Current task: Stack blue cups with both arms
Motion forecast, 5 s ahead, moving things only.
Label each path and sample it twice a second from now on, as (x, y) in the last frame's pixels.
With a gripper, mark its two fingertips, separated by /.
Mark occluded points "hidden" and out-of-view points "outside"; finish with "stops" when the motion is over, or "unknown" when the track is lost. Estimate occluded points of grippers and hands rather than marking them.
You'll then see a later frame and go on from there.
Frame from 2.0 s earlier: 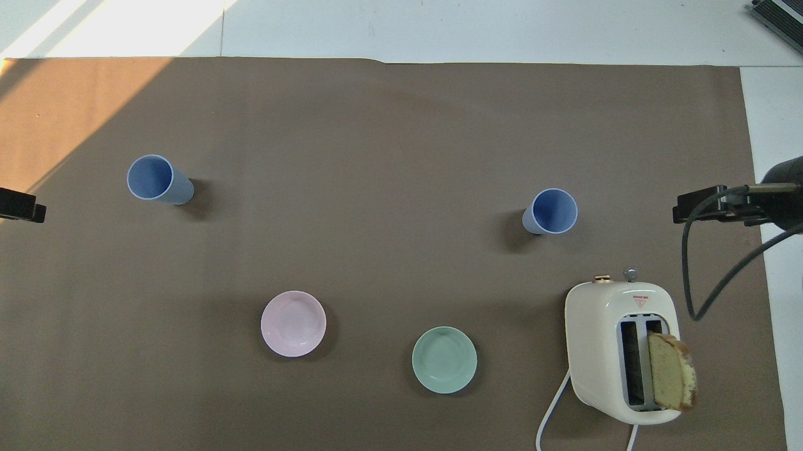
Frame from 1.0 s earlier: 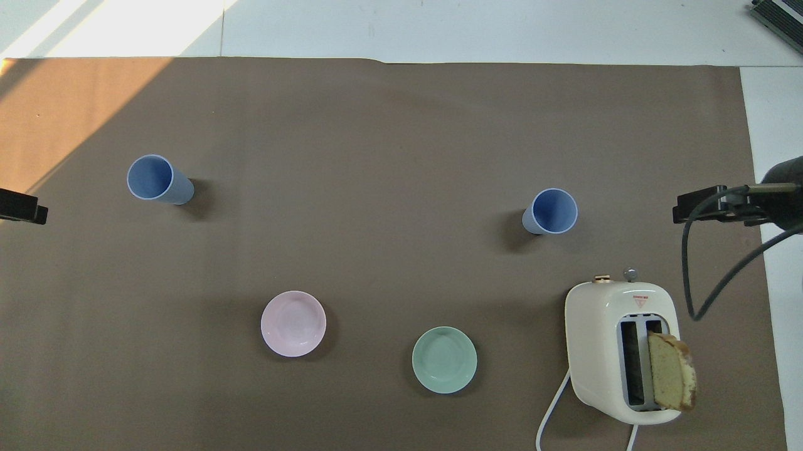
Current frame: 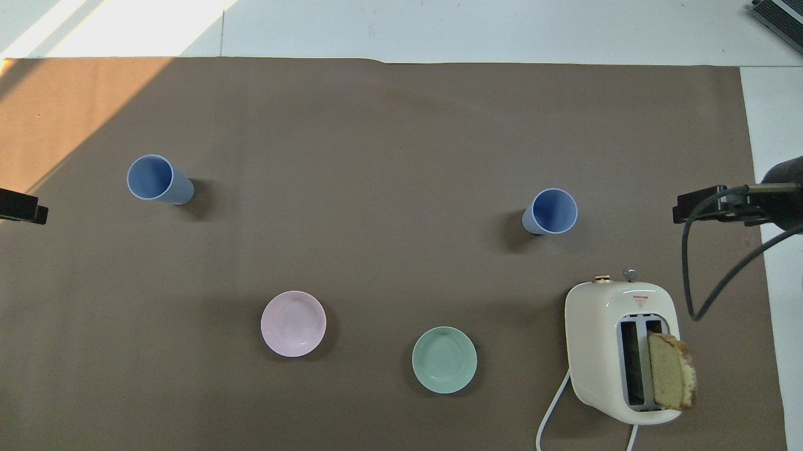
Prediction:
robot's left gripper: (36, 214)/outside (37, 214)/outside (37, 214)/outside (37, 214)/outside (39, 214)/outside (40, 214)/outside (40, 213)/outside (40, 210)/outside (48, 197)/outside (83, 176)/(20, 174) (124, 185)/(69, 184)

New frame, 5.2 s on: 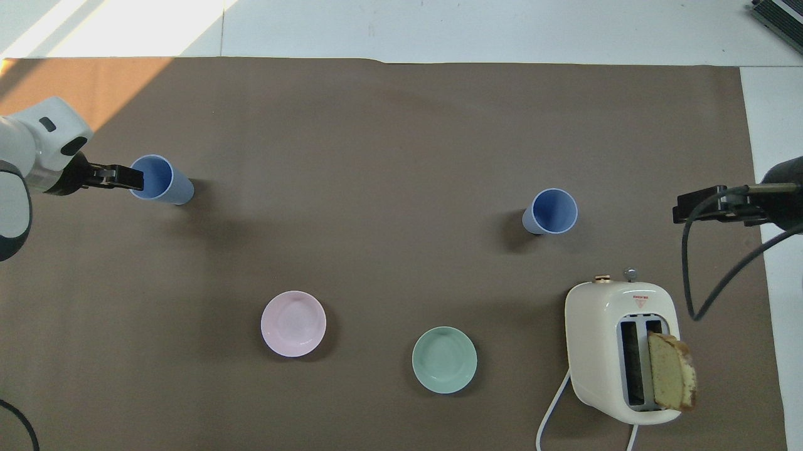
blue cup: (159, 180) (159, 180) (159, 180) (160, 181) (165, 182) (184, 175) (264, 180) (342, 201) (363, 207) stops
robot's left gripper: (137, 182)/(85, 181) (150, 196)/(101, 195) (150, 179)/(101, 178) (145, 183)/(122, 182) (139, 182)/(136, 182) (154, 170)/(151, 170) (250, 178)/(247, 177) (323, 198)/(320, 198) (348, 210)/(343, 210) (359, 201)/(317, 203) (255, 178)/(203, 184)
robot's right gripper: (745, 217)/(679, 215) (745, 217)/(679, 215) (745, 217)/(679, 215) (745, 217)/(679, 215) (745, 217)/(679, 215) (745, 217)/(679, 215) (745, 217)/(679, 215) (745, 217)/(679, 215) (744, 219)/(677, 216) (715, 218)/(654, 215) (643, 207)/(592, 207)

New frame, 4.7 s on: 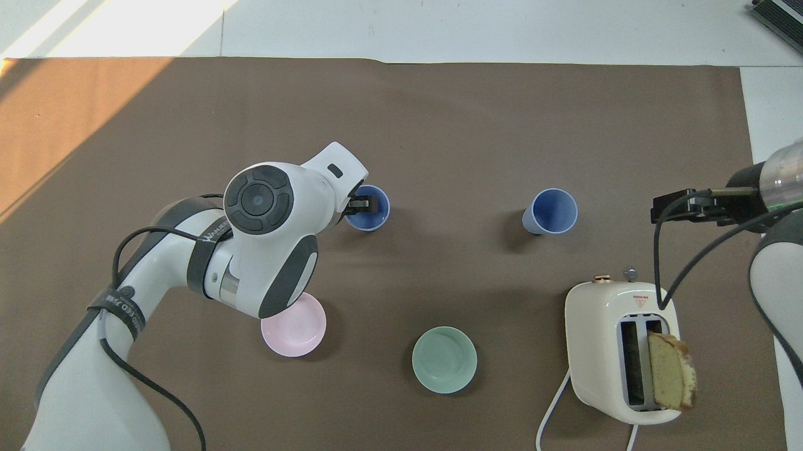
blue cup: (550, 212) (550, 212) (550, 212) (550, 212) (551, 213) (542, 190) (444, 193) (369, 199) (359, 202) (363, 199) (365, 207)
robot's left gripper: (331, 192)/(282, 197) (208, 175)/(153, 181) (93, 166)/(27, 166) (72, 185)/(4, 185) (71, 194)/(3, 194) stops
robot's right gripper: (690, 217)/(633, 215) (621, 200)/(573, 201) (609, 206)/(563, 207) (583, 209)/(560, 210) (569, 212)/(566, 212) (565, 194)/(562, 194) (455, 192)/(452, 191) (396, 204)/(392, 203) (385, 205)/(382, 204) (390, 201)/(387, 201) (405, 203)/(371, 197)

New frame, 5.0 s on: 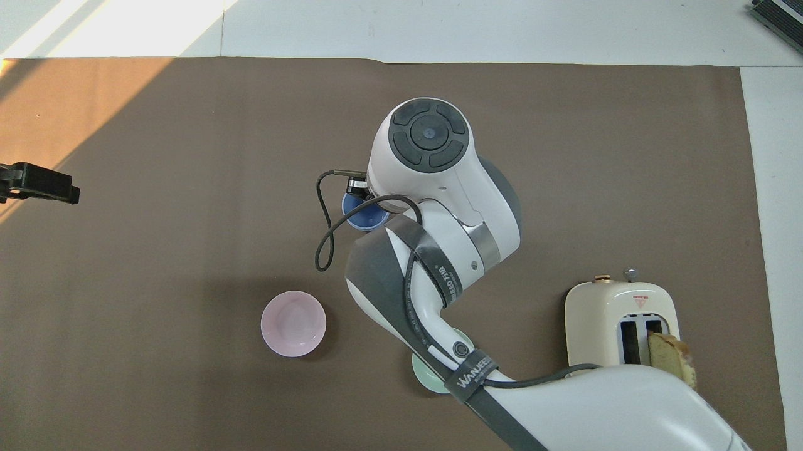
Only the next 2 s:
robot's right gripper: (404, 203)/(371, 197) (469, 183)/(416, 177) (626, 163)/(560, 169) (707, 180)/(638, 183) (705, 187)/(638, 190)

